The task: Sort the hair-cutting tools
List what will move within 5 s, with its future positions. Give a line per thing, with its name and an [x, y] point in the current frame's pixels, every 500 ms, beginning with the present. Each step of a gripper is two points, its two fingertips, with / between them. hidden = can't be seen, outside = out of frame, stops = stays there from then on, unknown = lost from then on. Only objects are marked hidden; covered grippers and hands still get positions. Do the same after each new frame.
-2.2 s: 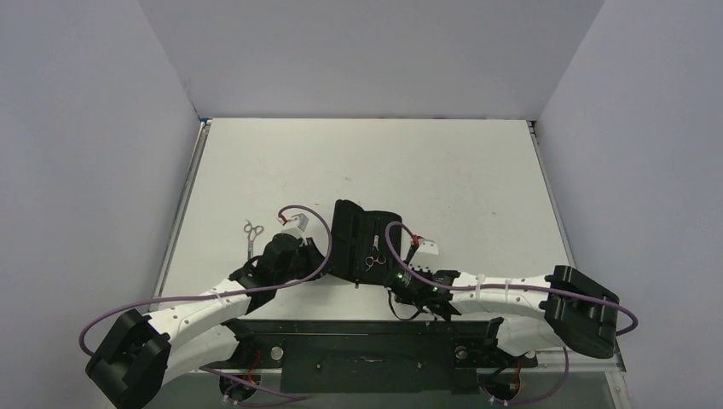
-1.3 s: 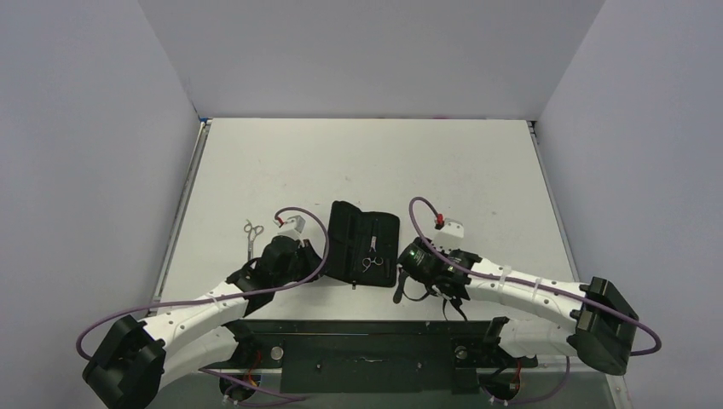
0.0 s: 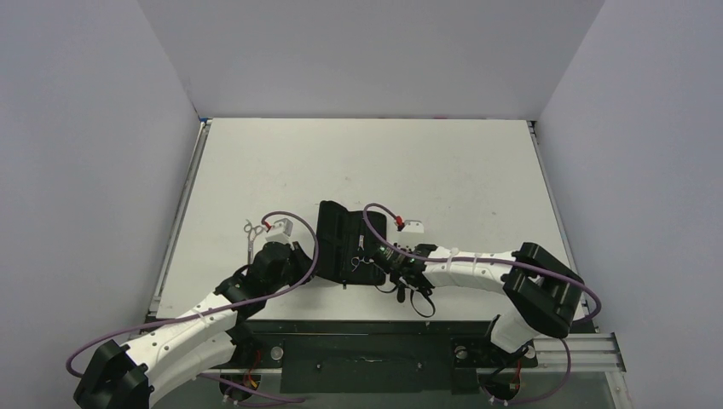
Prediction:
black comb: [404, 269] [402, 282] [401, 289] [401, 289] [400, 289] [398, 289] [395, 296] [394, 297] [394, 297] [392, 289] [383, 273]
right gripper: [383, 266]/[399, 266] [389, 285]/[403, 284] [392, 295]/[404, 293] [391, 293]/[404, 291] [389, 290]/[403, 289] [390, 293]/[401, 292] [390, 303]/[398, 301] [389, 308]/[396, 307] [389, 312]/[396, 311] [387, 307]/[394, 306] [378, 296]/[385, 294]

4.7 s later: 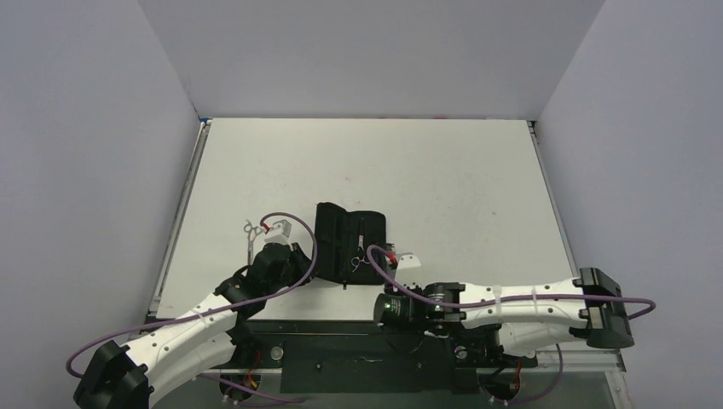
black comb: [390, 280] [374, 270] [341, 276] [334, 285] [334, 284] [332, 279] [330, 272] [330, 263] [336, 248] stops
right gripper: [385, 302]/[392, 301] [370, 293]/[376, 292] [339, 302]/[346, 301] [336, 307]/[342, 306] [335, 307]/[342, 306] [331, 302]/[338, 301] [326, 296]/[333, 295] [323, 285]/[330, 286] [328, 267]/[334, 269] [329, 262]/[336, 264] [336, 257]/[346, 260]

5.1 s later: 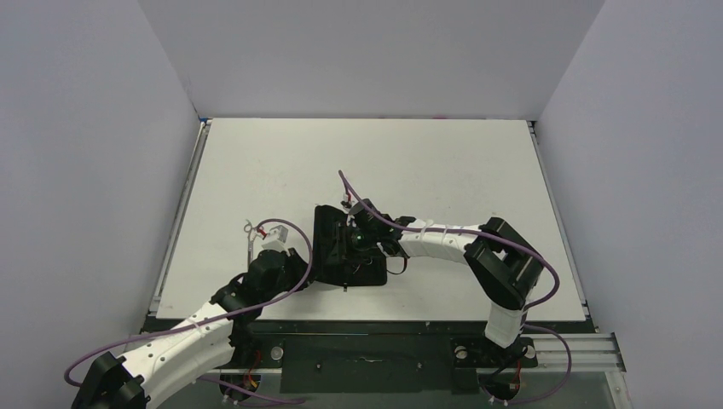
left gripper: [314, 271]/[312, 278] [299, 250]/[310, 269] [279, 234]/[301, 255] [251, 239]/[270, 236] [229, 259]/[256, 232] [235, 256]/[259, 232] [250, 255]/[271, 238] [257, 259]/[280, 241] [246, 249]/[273, 228] [254, 247]/[273, 233] [260, 243]/[271, 237]
right gripper: [338, 255]/[349, 259] [354, 243]/[366, 249] [373, 233]/[384, 241] [383, 229]/[390, 239] [389, 228]/[394, 238] [398, 233]/[407, 242] [403, 236]/[413, 245] [407, 240]/[417, 249] stops

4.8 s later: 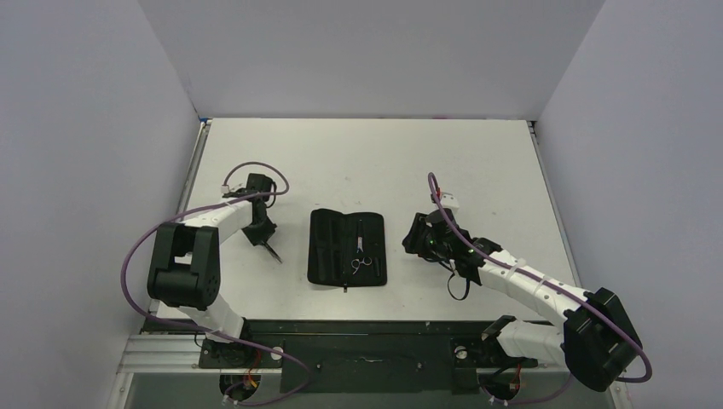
silver thinning shears: [264, 244] [268, 243] [270, 242] [272, 242] [271, 241] [280, 231] [317, 222] [355, 210] [372, 204] [376, 206] [377, 211]
left gripper: [259, 244]/[269, 237] [262, 242]/[273, 237] [264, 241]/[276, 236] [268, 241]/[276, 238] [268, 241]/[275, 239] [276, 232]/[283, 230] [313, 224]/[321, 223] [352, 216]/[359, 216] [368, 211]/[375, 211] [373, 214]/[379, 214] [373, 219]/[380, 219]
right gripper: [403, 244]/[413, 253] [405, 245]/[415, 254] [407, 245]/[417, 254] [407, 246]/[417, 255] [408, 246]/[418, 255] [404, 247]/[414, 256] [394, 252]/[404, 262] [400, 257]/[410, 267] [412, 261]/[422, 272] [417, 266]/[427, 276] [419, 266]/[429, 276]

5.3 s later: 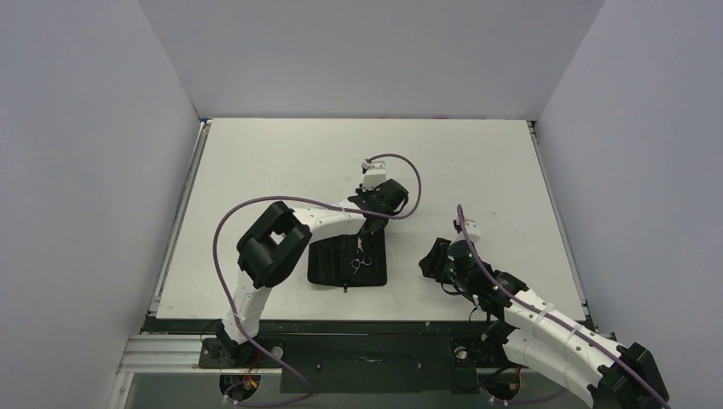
silver thinning shears: [376, 215] [375, 222] [377, 229] [378, 236] stops
left gripper: [372, 223]/[378, 223] [371, 230]/[378, 230] [373, 237]/[380, 237] [375, 245]/[382, 245] [375, 249]/[383, 249] [373, 252]/[382, 252] [365, 241]/[385, 242] [312, 238]/[334, 230] [295, 236]/[310, 242] [304, 233]/[310, 262] [305, 232]/[314, 259]
right gripper: [420, 267]/[430, 277] [421, 267]/[431, 278] [421, 269]/[432, 279] [421, 269]/[432, 280] [421, 270]/[431, 280] [420, 270]/[430, 280] [419, 269]/[430, 280] [414, 261]/[425, 272] [396, 241]/[406, 249] [373, 218]/[383, 224] [373, 223]/[381, 226]

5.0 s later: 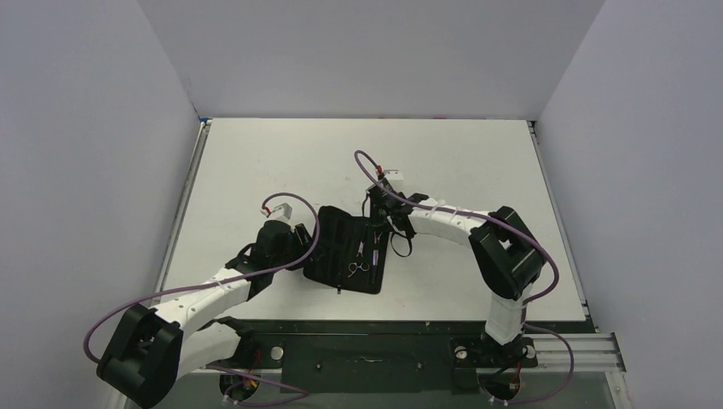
silver thinning shears: [377, 240] [376, 241] [374, 244] [372, 248] [370, 252] [368, 257] [368, 258] stops
left gripper: [305, 232]/[314, 259] [305, 234]/[316, 259] [305, 234]/[316, 259] [305, 234]/[315, 259] [305, 234]/[315, 259] [305, 234]/[315, 259] [303, 234]/[313, 260] [303, 234]/[313, 260] [306, 228]/[319, 254] [317, 215]/[331, 241] [317, 211]/[331, 237]
right gripper: [373, 223]/[381, 226] [372, 225]/[380, 228] [370, 230]/[378, 233] [368, 235]/[376, 238] [366, 240]/[374, 243] [364, 245]/[372, 247] [366, 243]/[374, 246] [364, 245]/[372, 247] [382, 237]/[391, 245] [381, 230]/[390, 237] [359, 221]/[368, 227]

